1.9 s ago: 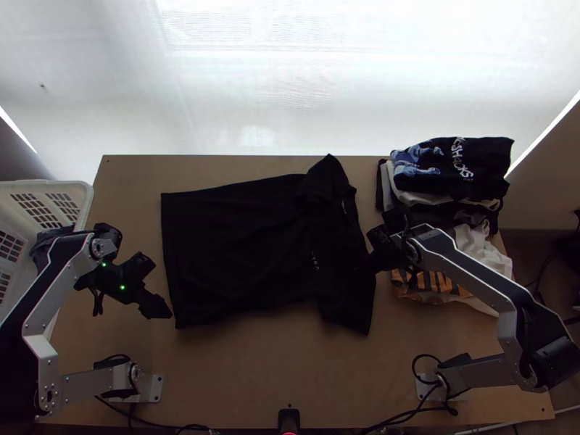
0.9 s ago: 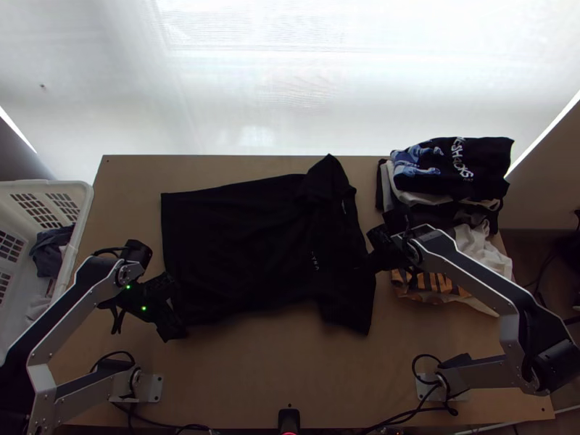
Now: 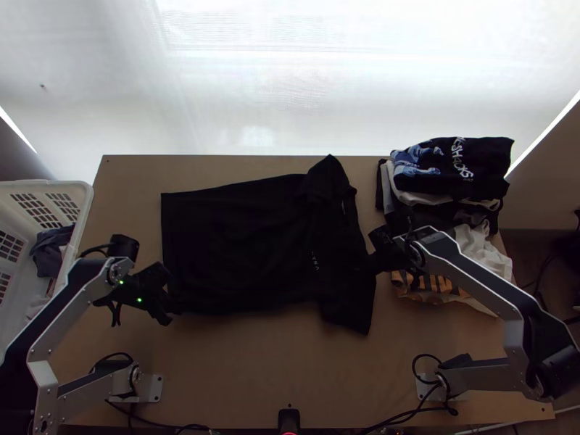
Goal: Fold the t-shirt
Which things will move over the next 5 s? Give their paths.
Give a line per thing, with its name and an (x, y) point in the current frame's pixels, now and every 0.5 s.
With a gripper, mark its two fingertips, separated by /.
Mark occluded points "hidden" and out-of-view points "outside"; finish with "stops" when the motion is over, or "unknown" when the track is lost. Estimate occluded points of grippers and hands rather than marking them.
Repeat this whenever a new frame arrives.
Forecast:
black polo t-shirt: (273, 246) (275, 214) (314, 197) (343, 231) (352, 306) (317, 243) (282, 179) (306, 187) (317, 281) (307, 313) (306, 302)
robot's left gripper: (178, 310)/(178, 310) (157, 232)/(157, 232) (130, 204)/(130, 204) (122, 244)/(122, 244) (143, 292)/(143, 292) (156, 230)/(156, 230) (130, 171)/(130, 171) (119, 131)/(119, 131) (132, 204)/(132, 204) (202, 245)/(202, 245) (215, 240)/(215, 240)
robot's right gripper: (362, 265)/(363, 265) (382, 186)/(383, 185) (439, 128)/(440, 128) (539, 155)/(540, 155) (514, 215)/(515, 214) (352, 196)/(352, 195) (354, 106)/(355, 105) (474, 90)/(475, 89) (484, 170)/(485, 169) (372, 205)/(373, 205) (365, 190)/(366, 190)

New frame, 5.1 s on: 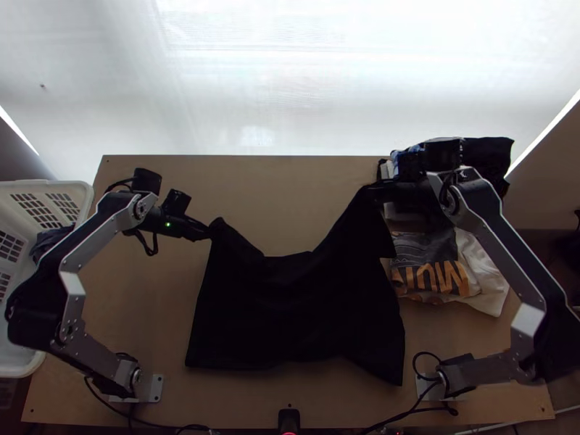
black polo t-shirt: (306, 302) (302, 288) (285, 266) (281, 262) (277, 257) (275, 258) (276, 263) (276, 268) stops
robot's left gripper: (216, 235)/(216, 235) (198, 217)/(198, 217) (173, 210)/(173, 210) (162, 208)/(162, 208) (167, 212)/(167, 212) (176, 219)/(176, 219) (169, 233)/(169, 233) (159, 244)/(159, 244) (163, 253)/(163, 253) (149, 253)/(166, 256) (163, 302)/(178, 314)
robot's right gripper: (364, 186)/(364, 186) (357, 171)/(358, 171) (361, 168)/(361, 168) (363, 165)/(363, 165) (365, 170)/(365, 170) (371, 197)/(372, 196) (378, 211)/(379, 211) (384, 217)/(384, 217) (377, 231)/(378, 231) (370, 241)/(398, 233) (362, 310)/(389, 300)

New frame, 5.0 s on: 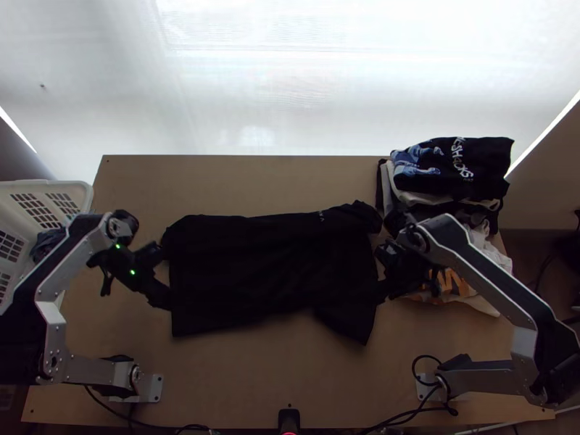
black polo t-shirt: (275, 268) (275, 268) (275, 268) (275, 268) (275, 268) (276, 267) (277, 267) (279, 264) (282, 258) (282, 251) (278, 245)
robot's left gripper: (163, 302)/(178, 314) (170, 322)/(186, 335) (165, 331)/(183, 344) (184, 335)/(187, 338) (185, 329)/(185, 329) (181, 324)/(181, 324) (179, 322)/(179, 322) (166, 309)/(166, 309) (156, 297)/(156, 297) (159, 276)/(159, 276) (162, 249)/(162, 249)
robot's right gripper: (362, 310)/(389, 300) (361, 320)/(386, 310) (363, 314)/(388, 304) (363, 314)/(388, 304) (354, 285)/(379, 279) (359, 291)/(381, 286) (359, 297)/(377, 293) (376, 285)/(377, 285) (391, 271)/(391, 271) (380, 245)/(380, 245) (373, 221)/(373, 221)

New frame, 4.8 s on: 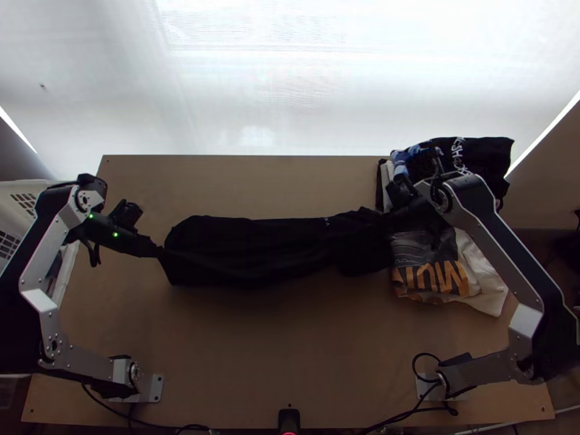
black polo t-shirt: (279, 247) (275, 244) (275, 244) (275, 244) (275, 244) (275, 244) (275, 244) (275, 244) (275, 244) (276, 244) (255, 242)
robot's left gripper: (162, 256)/(162, 256) (157, 246)/(157, 246) (160, 245)/(160, 245) (168, 240)/(168, 240) (171, 241)/(172, 241) (162, 241)/(183, 243) (158, 245)/(177, 241) (153, 253)/(171, 248) (154, 253)/(171, 249) (184, 251)/(197, 249) (200, 245)/(202, 244)
robot's right gripper: (374, 229)/(374, 229) (375, 214)/(376, 214) (370, 212)/(370, 212) (367, 217)/(367, 217) (364, 223)/(370, 221) (325, 220)/(352, 203) (258, 250)/(275, 224) (250, 258)/(265, 234) (253, 258)/(268, 236) (252, 259)/(268, 237) (252, 254)/(269, 232)

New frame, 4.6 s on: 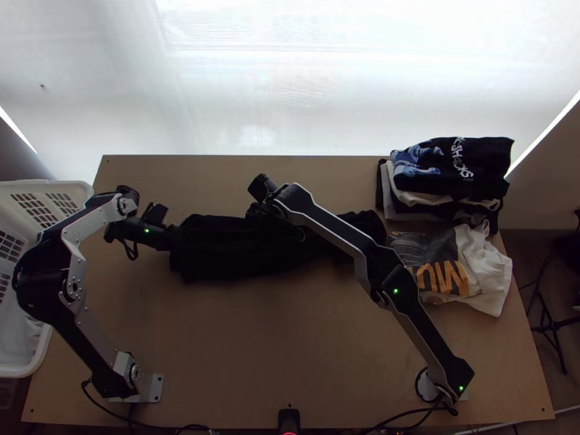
black polo t-shirt: (276, 244) (249, 242) (222, 241) (205, 239) (229, 240) (253, 241) (261, 242) (266, 244) (266, 245) (268, 244) (272, 241)
robot's left gripper: (189, 251)/(202, 248) (198, 242)/(198, 242) (142, 243)/(142, 243) (136, 217)/(137, 217) (210, 209)/(211, 209) (268, 238)/(268, 238) (280, 226)/(298, 237) (229, 208)/(248, 218) (206, 224)/(223, 235) (192, 227)/(210, 237) (193, 236)/(209, 246)
robot's right gripper: (252, 258)/(268, 236) (252, 249)/(269, 227) (275, 216)/(297, 197) (289, 212)/(312, 193) (316, 212)/(341, 195) (341, 210)/(368, 195) (346, 215)/(373, 199) (306, 249)/(327, 224) (255, 272)/(273, 245) (272, 242)/(291, 223) (281, 225)/(304, 209)

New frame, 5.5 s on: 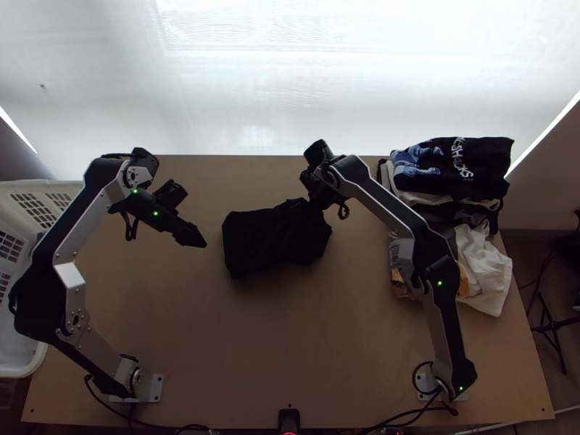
black polo t-shirt: (276, 237) (276, 237) (276, 238) (275, 238) (275, 238) (275, 238) (275, 238) (270, 241) (297, 241) (348, 239) (399, 237)
robot's left gripper: (190, 238)/(206, 248) (188, 239)/(204, 250) (189, 232)/(206, 243) (169, 241)/(189, 250) (194, 262)/(210, 268) (208, 256)/(224, 266) (208, 252)/(225, 264) (208, 250)/(226, 262) (201, 247)/(219, 258) (199, 239)/(217, 251) (202, 239)/(220, 250)
robot's right gripper: (296, 219)/(320, 205) (288, 208)/(313, 192) (240, 242)/(258, 218) (233, 266)/(248, 244) (253, 231)/(275, 213) (319, 204)/(339, 207) (322, 219)/(338, 226) (293, 233)/(310, 236) (289, 232)/(291, 231) (329, 218)/(332, 217) (398, 241)/(401, 239)

